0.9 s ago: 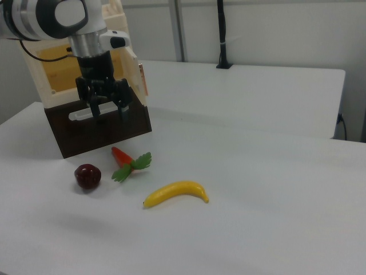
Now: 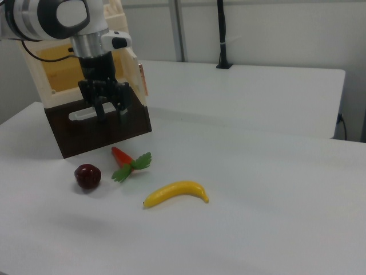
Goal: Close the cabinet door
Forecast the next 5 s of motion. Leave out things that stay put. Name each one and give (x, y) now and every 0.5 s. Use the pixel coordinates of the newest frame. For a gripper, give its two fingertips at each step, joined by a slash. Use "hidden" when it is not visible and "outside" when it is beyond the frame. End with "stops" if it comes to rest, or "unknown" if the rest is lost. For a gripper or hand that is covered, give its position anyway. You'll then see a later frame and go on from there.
cream cabinet door with orange handle: (134, 73) (134, 73) (134, 73) (134, 73) (134, 73) (133, 73) (111, 72) (92, 69) (83, 64) stops
gripper: (124, 122)/(103, 119) (115, 124)/(115, 123) (118, 116)/(118, 116) (134, 63)/(133, 63) (149, 36)/(149, 36) (140, 50)/(140, 50) (117, 51)/(117, 51) (82, 48)/(82, 48) (73, 48)/(72, 48) (95, 85)/(94, 85) (113, 116)/(113, 116)

